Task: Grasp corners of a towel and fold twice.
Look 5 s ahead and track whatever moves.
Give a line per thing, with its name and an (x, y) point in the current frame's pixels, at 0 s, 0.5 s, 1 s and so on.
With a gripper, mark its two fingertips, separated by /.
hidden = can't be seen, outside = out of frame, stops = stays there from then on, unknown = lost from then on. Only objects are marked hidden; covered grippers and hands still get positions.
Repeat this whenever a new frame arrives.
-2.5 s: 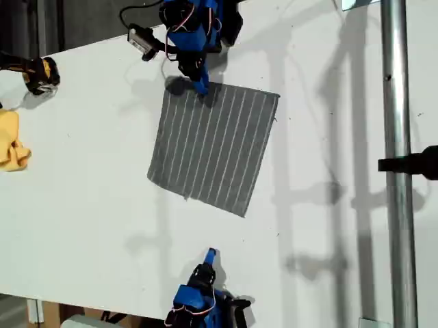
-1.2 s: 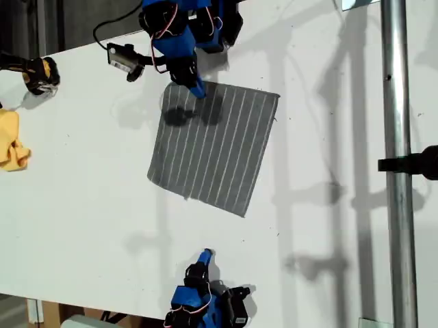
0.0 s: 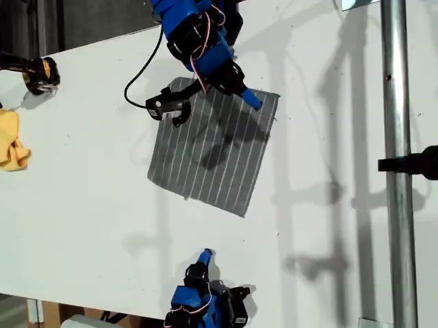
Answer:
robot's left gripper: (209, 250)/(209, 250) (209, 250)/(209, 250) (209, 250)/(209, 250) (209, 250)/(209, 250) (209, 250)/(209, 250) (209, 250)/(209, 250) (208, 250)/(208, 250) (205, 249)/(205, 249) (216, 226)/(216, 226) (223, 211)/(232, 204) (222, 210)/(241, 202)
robot's right gripper: (237, 93)/(251, 106) (237, 91)/(255, 110) (251, 90)/(269, 108) (254, 90)/(269, 109) (252, 93)/(263, 109) (256, 98)/(259, 103) (256, 98)/(256, 99) (254, 102)/(255, 103) stops

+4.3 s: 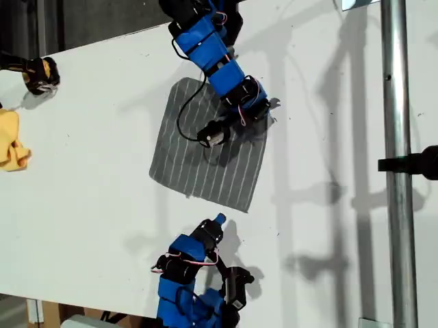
robot's left gripper: (222, 214)/(222, 214) (222, 210)/(239, 201) (227, 208)/(245, 200) (237, 202)/(255, 193) (237, 203)/(254, 194) (229, 201)/(244, 193) (231, 207)/(243, 199) (237, 208)/(237, 208) (237, 201)/(237, 201) (241, 201)/(241, 201) (220, 199)/(220, 199)
robot's right gripper: (254, 104)/(254, 104) (254, 104)/(254, 104) (254, 104)/(254, 104) (254, 105)/(255, 105) (255, 105)/(255, 105) (255, 105)/(255, 105) (256, 105)/(256, 105) (256, 105)/(257, 105) (253, 110)/(253, 110) (257, 123)/(257, 123) (233, 126)/(233, 127)

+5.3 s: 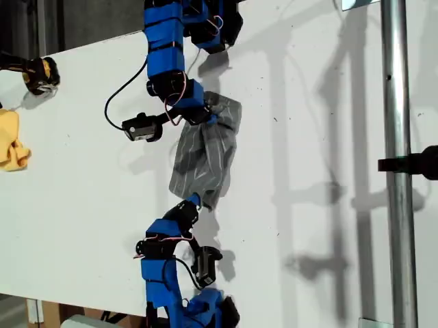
gray striped towel: (207, 150) (201, 148) (190, 144) (186, 140) (196, 141) stops
robot's left gripper: (196, 192)/(196, 192) (170, 187)/(170, 187) (159, 183)/(160, 183) (159, 184)/(159, 184) (172, 191)/(172, 191) (188, 192)/(188, 192) (189, 193)/(189, 193) (180, 204)/(190, 193) (168, 219)/(180, 206) (187, 243)/(193, 236) (206, 244)/(210, 240)
robot's right gripper: (210, 116)/(210, 116) (191, 96)/(191, 96) (174, 88)/(174, 89) (165, 83)/(165, 83) (195, 84)/(195, 85) (206, 87)/(206, 88) (216, 85)/(216, 86) (209, 81)/(213, 97) (190, 72)/(190, 91) (212, 58)/(209, 77) (217, 59)/(214, 80)

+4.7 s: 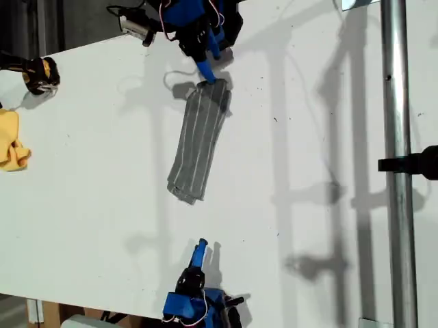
gray striped towel: (198, 140) (198, 140) (198, 141) (196, 154) (194, 164) (194, 162) (195, 144) (194, 134) (186, 146) (187, 155) (185, 160)
robot's left gripper: (198, 245)/(203, 240) (206, 244)/(211, 240) stops
robot's right gripper: (216, 55)/(212, 75) (215, 65)/(212, 86) (212, 70)/(211, 93) (207, 90)/(207, 111) (204, 105)/(205, 125) (204, 114)/(204, 122) (203, 97)/(203, 98) (201, 93)/(200, 94) (180, 122)/(180, 123) (180, 148)/(180, 148) (180, 165)/(180, 165)

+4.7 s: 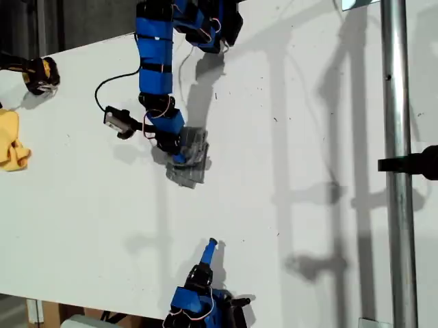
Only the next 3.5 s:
gray striped towel: (188, 157) (184, 162) (180, 166) stops
robot's right gripper: (180, 157)/(180, 157) (181, 166)/(179, 173) (165, 172)/(163, 192) (145, 172)/(144, 175) (131, 144)/(131, 144) (182, 101)/(181, 103) (198, 83)/(196, 85) (198, 83)/(197, 85)

